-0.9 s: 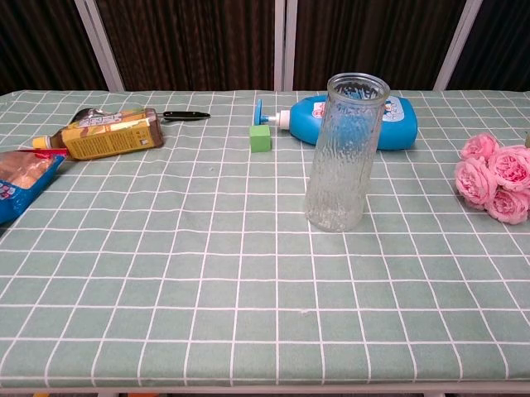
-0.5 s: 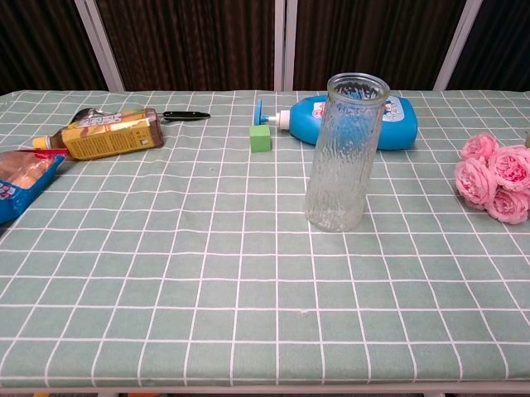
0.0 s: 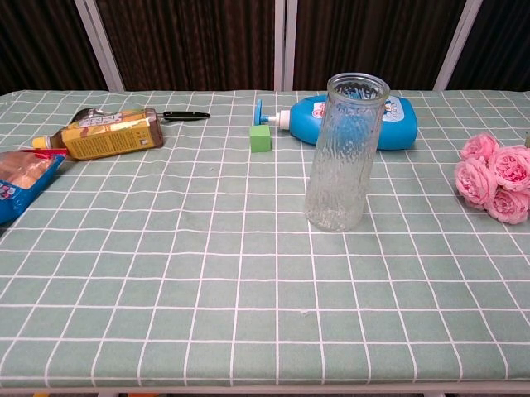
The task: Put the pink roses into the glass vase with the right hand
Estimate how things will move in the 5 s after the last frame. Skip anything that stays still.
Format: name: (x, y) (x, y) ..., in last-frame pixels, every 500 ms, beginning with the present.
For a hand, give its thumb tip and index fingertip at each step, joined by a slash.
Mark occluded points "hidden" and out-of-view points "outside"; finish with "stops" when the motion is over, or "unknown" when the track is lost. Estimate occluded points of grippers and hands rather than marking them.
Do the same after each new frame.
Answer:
pink rose bouquet: (503, 177) (503, 177) (503, 177) (503, 176) (502, 174) (503, 169) (507, 123) hidden hidden (363, 8) (371, 25)
right robot hand: outside outside (527, 142)/(499, 143) (525, 138)/(494, 140) (515, 142)/(494, 144) (514, 139)/(501, 143) outside outside outside outside outside

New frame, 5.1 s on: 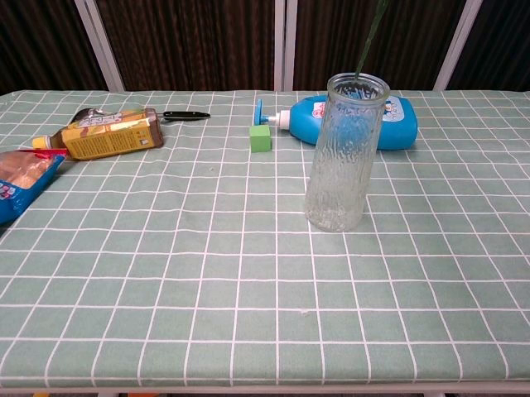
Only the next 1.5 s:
pink rose bouquet: (373, 29) (377, 18) (375, 40) (359, 43)
right robot hand: outside outside (358, 5)/(373, 12) (402, 14)/(414, 12)

